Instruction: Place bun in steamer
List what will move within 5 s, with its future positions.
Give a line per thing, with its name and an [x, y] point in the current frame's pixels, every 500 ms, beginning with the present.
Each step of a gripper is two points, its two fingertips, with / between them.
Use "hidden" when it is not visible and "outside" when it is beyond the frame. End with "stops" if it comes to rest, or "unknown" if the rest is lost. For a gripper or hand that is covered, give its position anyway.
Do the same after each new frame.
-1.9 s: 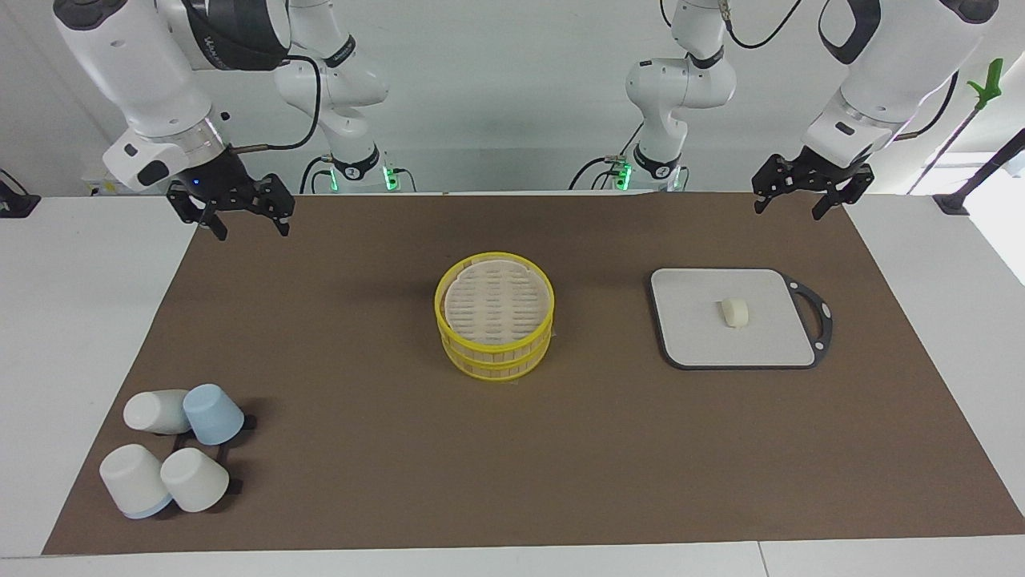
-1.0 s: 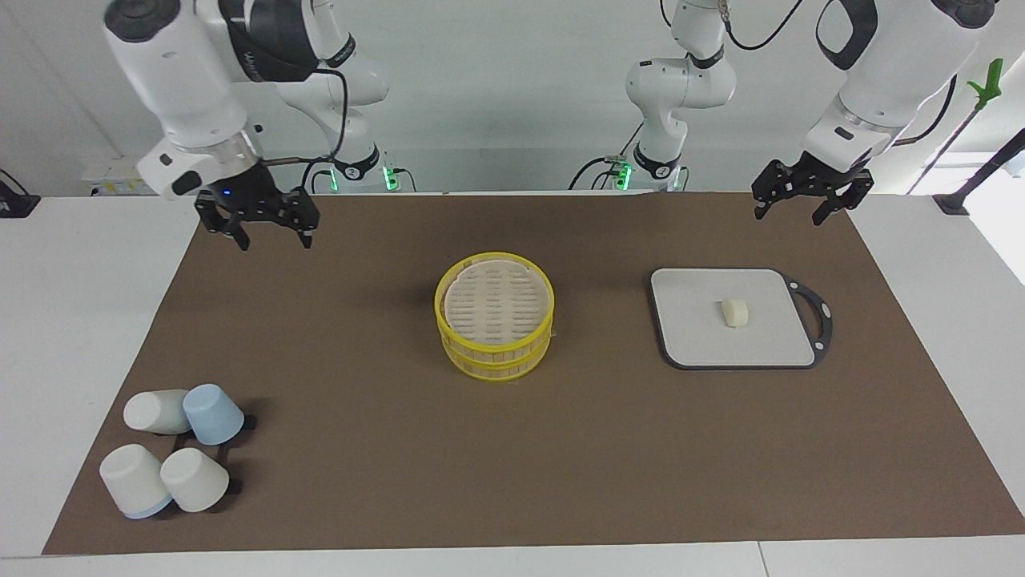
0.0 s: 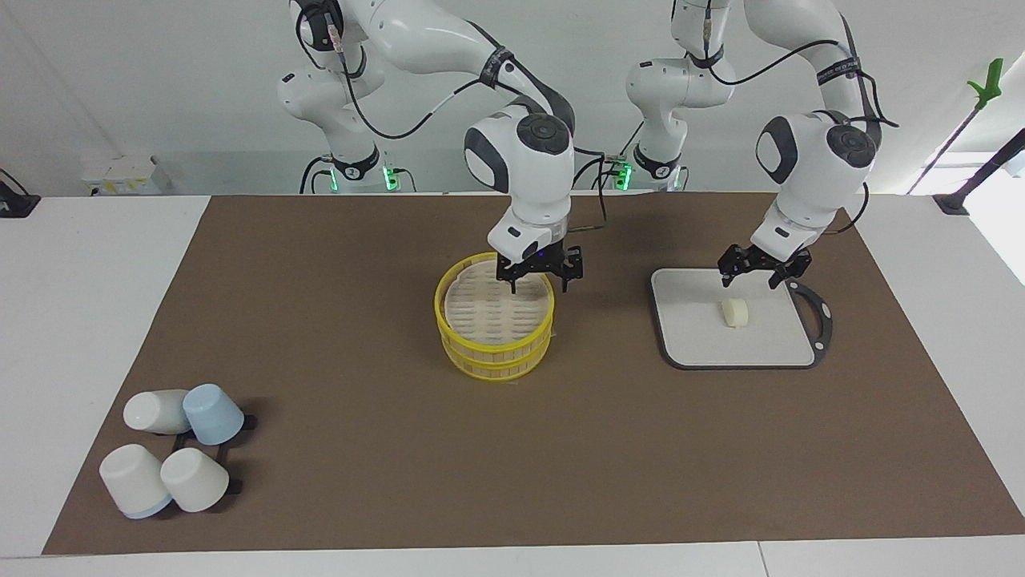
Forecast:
yellow-rimmed bamboo steamer lid: [495, 303] [495, 303] [492, 304] [425, 333] [313, 369] [281, 374] [277, 369] [279, 364] [294, 358] [326, 347] [418, 317]
small white bun: [735, 313] [735, 313] [735, 314] [736, 315] [721, 313] [634, 309] [538, 313] [508, 321] [505, 321] [505, 321] hidden
robot's left gripper: [728, 285]/[771, 286] [721, 305]/[762, 306] [716, 311]/[753, 312] [724, 315]/[741, 316] [724, 312]/[737, 311] [629, 310]/[644, 308] [513, 311]/[527, 311] [497, 325]/[512, 324] [499, 320]/[542, 314] [603, 307]/[648, 295] [737, 282]/[782, 272]
robot's right gripper: [516, 292]/[562, 291] [530, 296]/[574, 295] [543, 303]/[558, 303] [521, 315]/[525, 315] [375, 360]/[380, 360] [355, 359]/[360, 359] [351, 354]/[356, 353] [349, 351]/[354, 351] [360, 347]/[365, 347] [380, 342]/[385, 342] [487, 313]/[491, 313]

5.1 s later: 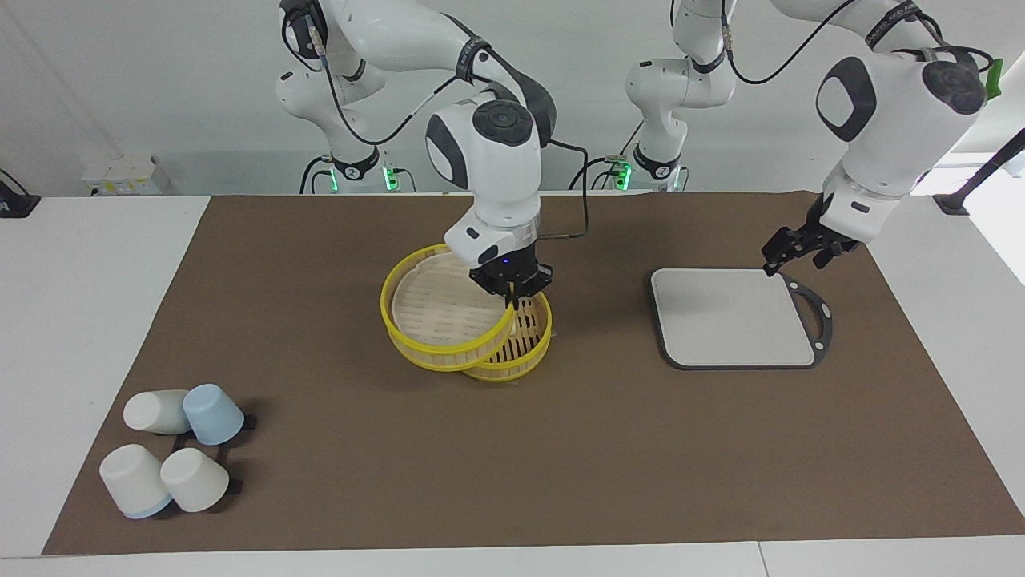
yellow-rimmed bamboo steamer lid: [448, 308] [489, 303] stops
robot's left gripper: [765, 274]/[811, 266] [794, 247]/[842, 241] [785, 224]/[836, 220] [773, 210]/[825, 208] [777, 211]/[831, 209] stops
robot's right gripper: [507, 308]/[511, 308] [547, 307]/[552, 308] [554, 310]/[558, 311] [553, 313]/[557, 314] [551, 312]/[555, 312] [550, 312]/[555, 312] [536, 309]/[565, 312] [394, 313]/[450, 310] [243, 317]/[302, 314] [232, 291]/[289, 290] [230, 281]/[286, 280]

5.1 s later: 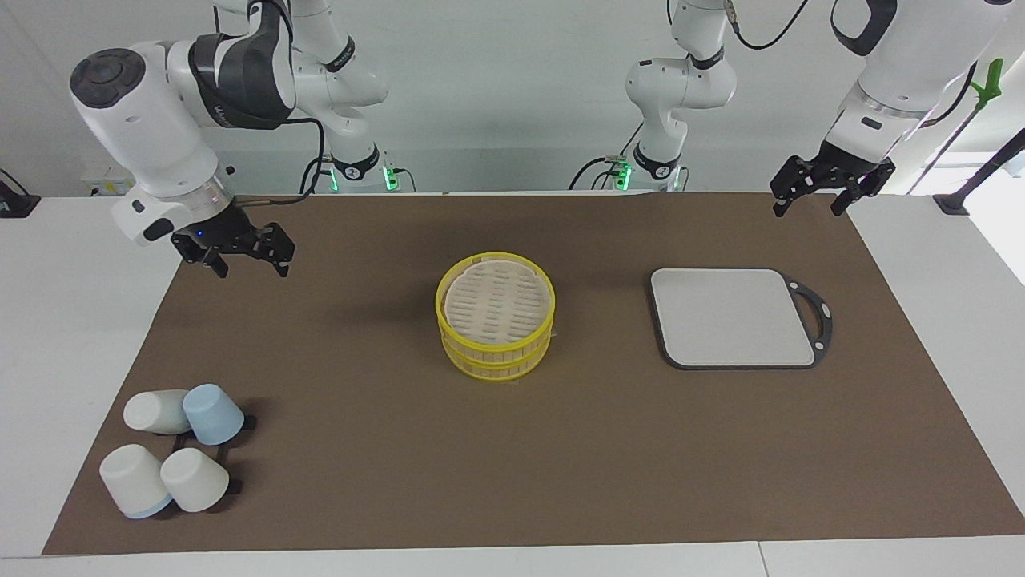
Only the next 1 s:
robot's right gripper: [226, 273]/[282, 272] [228, 252]/[282, 251] [215, 239]/[271, 238]

